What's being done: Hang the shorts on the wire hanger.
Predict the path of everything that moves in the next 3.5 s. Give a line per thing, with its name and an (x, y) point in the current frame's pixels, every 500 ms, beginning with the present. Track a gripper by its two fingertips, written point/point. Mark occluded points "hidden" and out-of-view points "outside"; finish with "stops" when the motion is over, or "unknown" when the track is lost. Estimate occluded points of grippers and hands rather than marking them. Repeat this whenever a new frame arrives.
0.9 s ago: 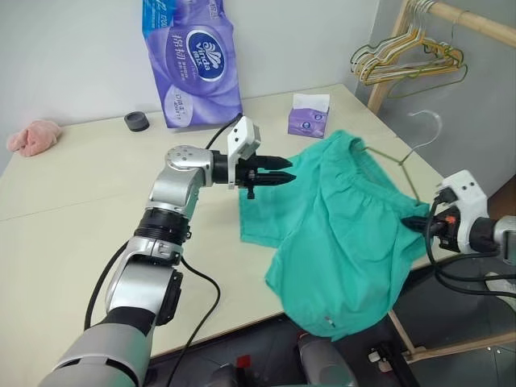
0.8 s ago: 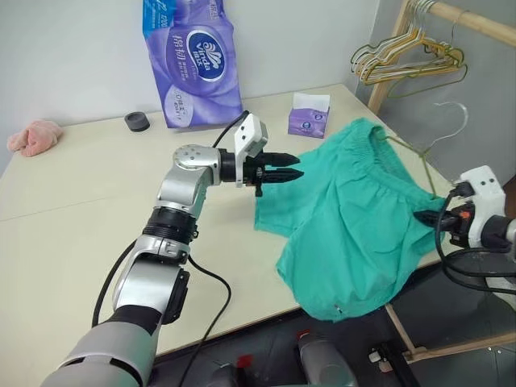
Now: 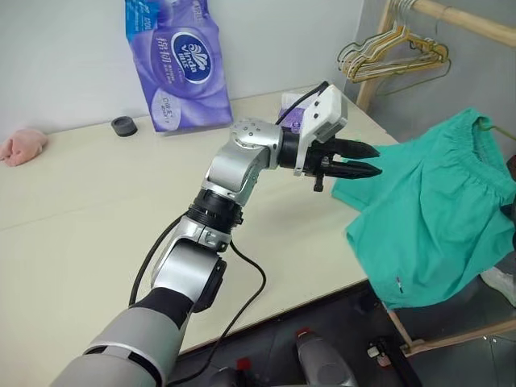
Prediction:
green shorts: (433, 207) (458, 190) (480, 183) (486, 186) (487, 191) (489, 198) (490, 202) (495, 212)
left gripper: (380, 154)/(382, 172) (405, 125)/(412, 143) (428, 105)/(438, 125) (431, 103)/(440, 122) (430, 101)/(439, 121) (427, 106)/(434, 126) (388, 137)/(393, 154) (274, 146)/(285, 155)
right gripper: (500, 210)/(502, 206) outside outside outside outside outside outside (358, 160)/(385, 148)

